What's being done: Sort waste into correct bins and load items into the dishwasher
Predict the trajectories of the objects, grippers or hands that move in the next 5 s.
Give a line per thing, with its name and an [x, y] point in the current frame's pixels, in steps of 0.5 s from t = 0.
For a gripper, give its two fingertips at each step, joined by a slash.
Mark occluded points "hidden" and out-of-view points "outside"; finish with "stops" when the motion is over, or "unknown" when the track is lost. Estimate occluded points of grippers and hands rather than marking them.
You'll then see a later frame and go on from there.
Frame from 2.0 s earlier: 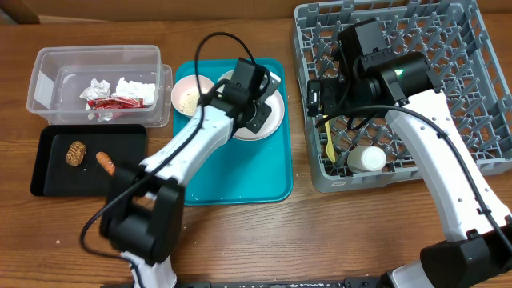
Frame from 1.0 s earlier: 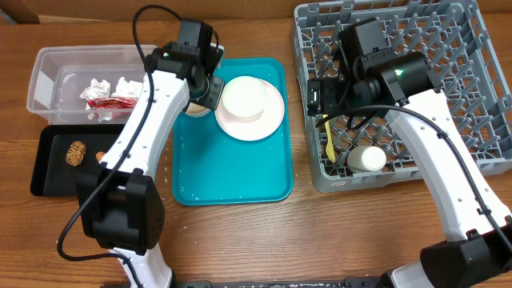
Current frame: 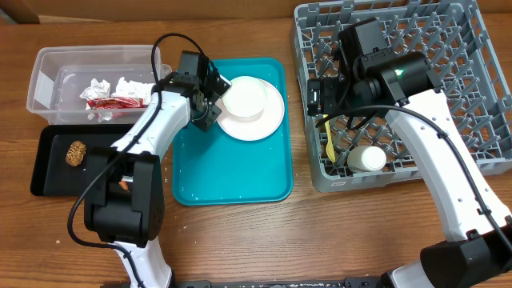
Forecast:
small pink bowl: hidden hidden hidden [189, 122] [180, 102] [114, 108] [94, 130] [108, 141] [97, 134] [92, 134] [87, 134]
white rice: hidden hidden hidden hidden hidden [96, 116] hidden hidden [88, 174] stops
robot's left gripper: [198, 109]/[212, 119] [202, 114]/[208, 118] [203, 131]/[206, 133] [204, 134]/[204, 134] [198, 109]/[199, 109] [140, 103]/[140, 103] [117, 118]/[117, 118] [116, 132]/[116, 132] [103, 126]/[103, 126] [96, 130]/[96, 130] [87, 127]/[87, 127]

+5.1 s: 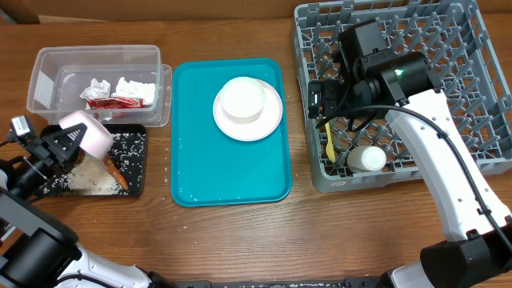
small pink bowl: [86, 134] [87, 134] [85, 134] [128, 133] [210, 124] [216, 158] [214, 159] [214, 158] [214, 158] [215, 157] [217, 154]
robot's left gripper: [85, 125]/[85, 125] [84, 125]/[84, 125] [86, 127]/[86, 127] [128, 115]/[128, 114] [233, 129]/[233, 129] [234, 166]/[237, 167] [226, 163]/[237, 166] [188, 103]/[204, 101] [179, 98]/[195, 94] [172, 96]/[190, 92] [170, 95]/[191, 90]
robot's right gripper: [309, 107]/[352, 106] [309, 107]/[352, 106] [309, 107]/[352, 106] [309, 107]/[352, 106] [309, 107]/[352, 106] [309, 107]/[352, 106] [309, 107]/[352, 106] [281, 103]/[319, 102] [232, 137]/[263, 132] [236, 149]/[253, 148] [240, 157]/[249, 157]

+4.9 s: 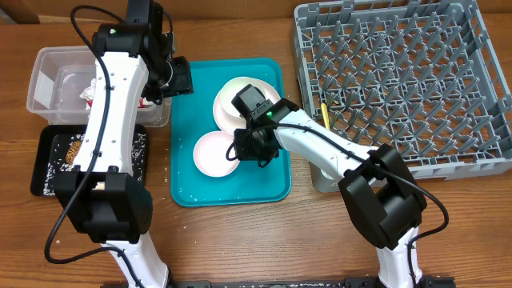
small pink bowl: [217, 154] [232, 142] [297, 77] [338, 30] [344, 10] [338, 10] [336, 16] [324, 40] [319, 51] stops
robot's right gripper: [240, 156]/[250, 156] [244, 157]/[244, 157] [298, 105]/[298, 105] [379, 22]/[379, 22] [362, 9]/[362, 9] [347, 22]/[347, 22] [349, 23]/[349, 23] [314, 37]/[328, 33] [311, 34]/[327, 32] [260, 82]/[280, 75] [246, 99]/[259, 100]

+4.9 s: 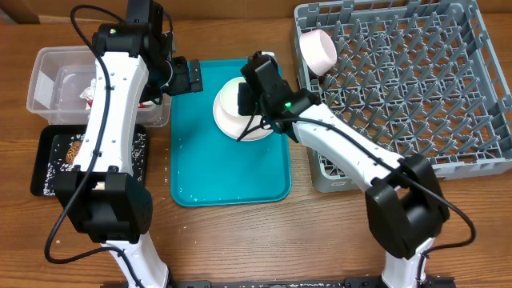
white bowl: [242, 98] [242, 98] [293, 74] [344, 49] [361, 47] [355, 61] [350, 75] [337, 92] [329, 103] [327, 107] [327, 107]
robot's right gripper: [243, 95]/[258, 95] [258, 106]/[270, 109] [260, 112]/[260, 112] [335, 59]/[335, 59] [404, 67]/[404, 67] [375, 81]/[375, 81] [363, 84]/[363, 84] [333, 96]/[343, 94] [290, 104]/[312, 98] [250, 122]/[270, 123] [249, 137]/[267, 142]

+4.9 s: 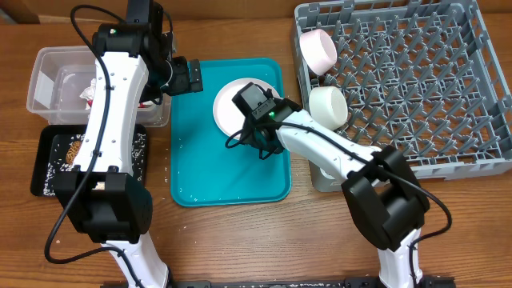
pale pink plate: [248, 110] [234, 125] [229, 139] [288, 68] [374, 17] [392, 29] [383, 44] [374, 59] [370, 65] stops
robot's right gripper: [250, 137]/[268, 142] [259, 147]/[264, 148] [265, 142]/[265, 142] [331, 72]/[332, 72] [425, 42]/[425, 42] [413, 51]/[414, 51] [396, 64]/[405, 65] [356, 80]/[405, 81] [409, 141]/[476, 144] [413, 135]/[472, 140] [374, 147]/[418, 146]

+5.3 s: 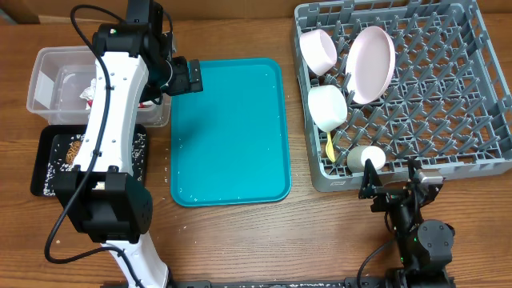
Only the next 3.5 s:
robot's left gripper: [160, 97]/[199, 87] [160, 97]/[199, 87] [160, 97]/[199, 87] [132, 59]/[181, 56] [133, 152]/[178, 152] [143, 170]/[185, 171] stops

